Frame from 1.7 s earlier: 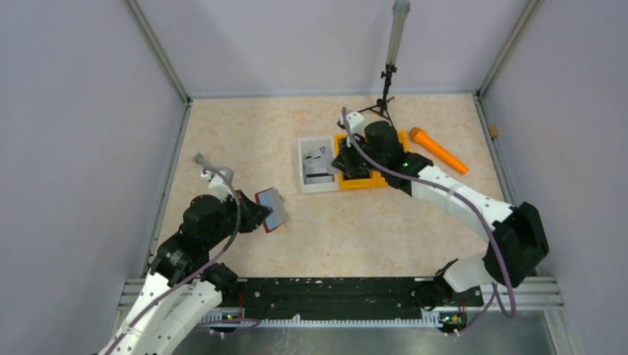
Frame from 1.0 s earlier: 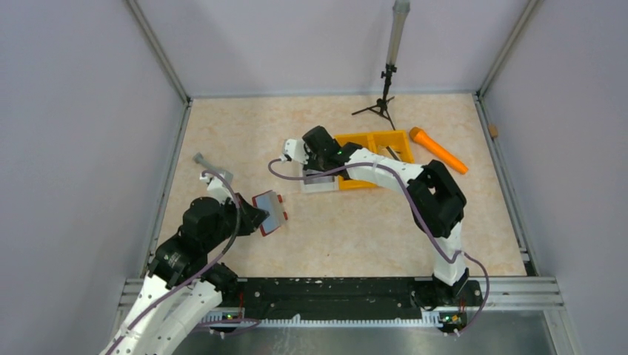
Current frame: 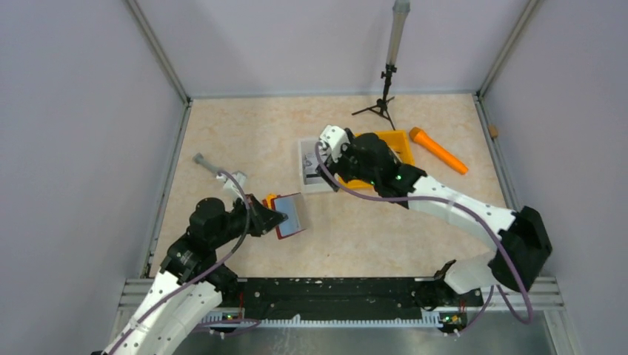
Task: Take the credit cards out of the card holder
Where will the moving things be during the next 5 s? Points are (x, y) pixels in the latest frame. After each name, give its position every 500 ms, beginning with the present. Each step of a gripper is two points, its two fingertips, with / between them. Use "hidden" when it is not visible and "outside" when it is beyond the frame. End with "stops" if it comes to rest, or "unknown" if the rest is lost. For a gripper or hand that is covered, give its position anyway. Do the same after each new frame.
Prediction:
red card holder: (289, 215) (303, 205) (314, 197) (316, 195) (318, 195) (322, 197) (327, 200) (329, 204) stops
robot's left gripper: (286, 215)/(286, 215) (301, 208)/(301, 208) (304, 196)/(304, 196) (303, 195)/(303, 195) (302, 197)/(302, 197) (303, 197)/(303, 197) (293, 199)/(300, 201) (297, 212)/(302, 212) (324, 214)/(326, 214) (328, 211)/(329, 211) (329, 209)/(329, 209)
robot's right gripper: (320, 173)/(337, 150) (334, 191)/(353, 188) (335, 186)/(346, 191) (339, 186)/(342, 190) (342, 187)/(343, 187) (340, 191)/(340, 191) (346, 197)/(346, 197) (348, 202)/(349, 202) (343, 204)/(344, 204) stops

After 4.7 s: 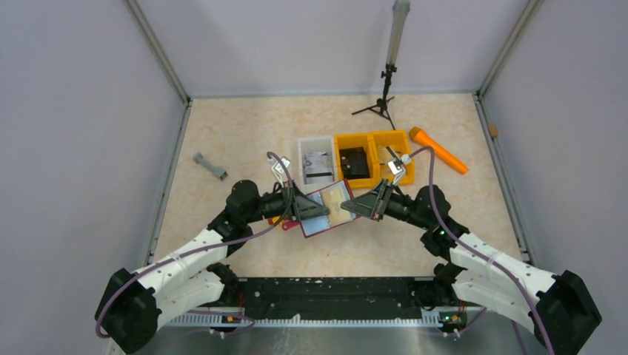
red card holder: (327, 208) (326, 209) (326, 210) (329, 231) (332, 249) (332, 250) (331, 249) (329, 248) (336, 243) (358, 232) (371, 224)
robot's left gripper: (328, 210)/(329, 210) (328, 211)/(329, 211) (328, 213)/(328, 213) (326, 214)/(326, 214) (326, 218)/(326, 218) (305, 234)/(317, 233) (302, 255)/(315, 255) (314, 262)/(323, 262) (315, 264)/(319, 264) (305, 253)/(315, 252) (303, 254)/(313, 253)
robot's right gripper: (341, 204)/(342, 205) (341, 205)/(341, 205) (338, 206)/(339, 206) (338, 210)/(339, 211) (340, 214)/(341, 214) (340, 235)/(360, 235) (343, 256)/(357, 259) (331, 256)/(343, 261) (339, 251)/(339, 251) (356, 218)/(356, 218) (374, 222)/(375, 221)

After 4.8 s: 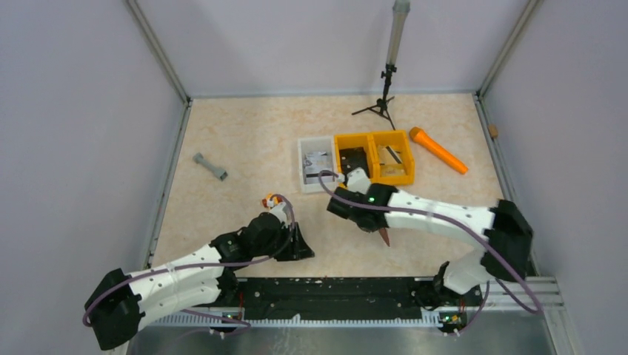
red card holder: (373, 224) (366, 226) (359, 227) (359, 227) (359, 226) (361, 222) (362, 219) (362, 218) (363, 218) (365, 230) (366, 246)
second silver credit card: hidden hidden (355, 217) (356, 216) (357, 215) (358, 211) (358, 209) (358, 208) (358, 208) (359, 221) (357, 237)
robot's left gripper: (303, 254)/(313, 254) (298, 255)/(309, 254) (301, 244)/(316, 244) (322, 208)/(338, 209) (338, 209)/(351, 209) (344, 223)/(348, 223) (337, 227)/(343, 227) (333, 202)/(345, 205) (337, 199)/(349, 203) (351, 208)/(354, 210) (343, 234)/(345, 235)
robot's right gripper: (380, 218)/(380, 218) (333, 241)/(346, 227) (354, 234)/(379, 228) (368, 239)/(385, 254) (360, 234)/(368, 249) (371, 230)/(378, 239) (378, 225)/(388, 237) (380, 221)/(387, 229) (378, 221)/(388, 229) (378, 222)/(388, 230) (373, 233)/(378, 234)

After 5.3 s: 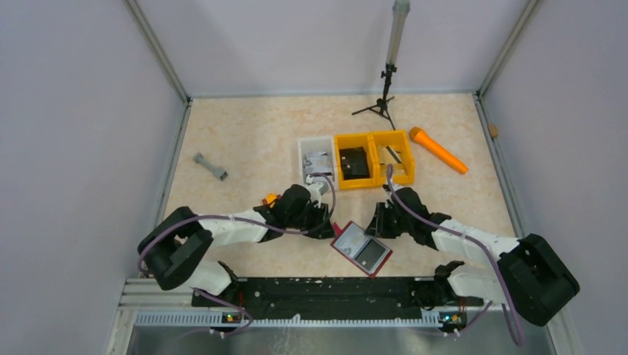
robot's left gripper: (330, 233)/(336, 235) (322, 222)/(336, 226) (340, 225)/(341, 226) (331, 237)/(331, 237) (330, 241)/(331, 241) (331, 244)/(338, 243) (337, 246)/(344, 246) (332, 252)/(339, 253) (333, 257)/(333, 257) (334, 254)/(334, 254) (339, 251)/(339, 251)
robot's right gripper: (365, 232)/(369, 232) (362, 228)/(366, 228) (363, 226)/(371, 226) (357, 245)/(366, 247) (353, 250)/(362, 251) (357, 248)/(365, 249) (359, 247)/(367, 248) (360, 247)/(368, 248) (360, 248)/(368, 249) (354, 255)/(361, 256) (353, 255)/(361, 258)

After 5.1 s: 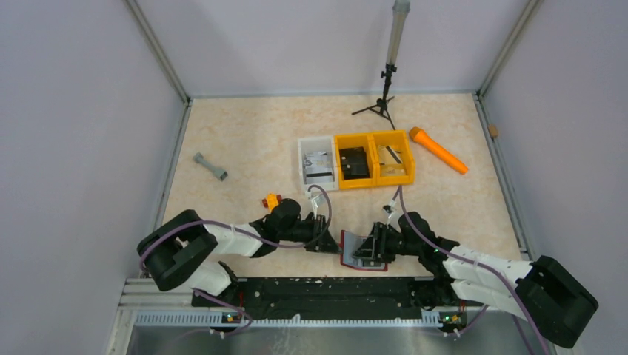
red card holder: (364, 251) (360, 252) (361, 252) (362, 251) (362, 250) (356, 241) (353, 235) (354, 230) stops
second silver credit card: (353, 249) (349, 250) (351, 250) (352, 250) (352, 248) (348, 239) (348, 234) (349, 229) stops
robot's left gripper: (340, 251)/(342, 251) (338, 254)/(348, 253) (345, 251)/(352, 250) (348, 251)/(349, 251) (346, 250)/(346, 250) (344, 241)/(344, 241) (343, 235)/(343, 234) (342, 230)/(342, 230) stops
robot's right gripper: (353, 255)/(360, 257) (353, 254)/(361, 256) (353, 254)/(361, 256) (355, 253)/(362, 255) (356, 250)/(366, 252) (352, 245)/(359, 246) (351, 239)/(355, 241) (356, 236)/(356, 236) stops

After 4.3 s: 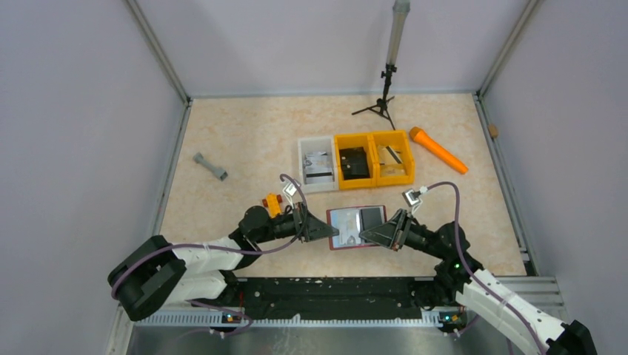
red card holder: (357, 228) (356, 228) (352, 228) (349, 228) (346, 228) (352, 227) (347, 227) (333, 223) (302, 210) (275, 210) (266, 213)
second silver credit card: (349, 228) (349, 228) (347, 228) (345, 227) (343, 227) (345, 227) (346, 227) (351, 223) (345, 190) hidden hidden
robot's left gripper: (338, 231)/(338, 231) (338, 232)/(338, 232) (336, 229)/(336, 229) (330, 229)/(330, 229) (331, 230)/(331, 230) (333, 229)/(333, 229) (332, 228)/(332, 228) (324, 226)/(324, 226) (295, 211)/(295, 211) (268, 211)/(268, 211) (263, 215)/(263, 215)
robot's right gripper: (359, 233)/(359, 233) (355, 235)/(355, 235) (357, 234)/(357, 234) (357, 233)/(357, 233) (353, 232)/(353, 232) (351, 230)/(351, 230) (352, 230)/(352, 230) (355, 229)/(355, 229) (357, 194)/(357, 194) (326, 171)/(326, 171) (321, 155)/(321, 155)

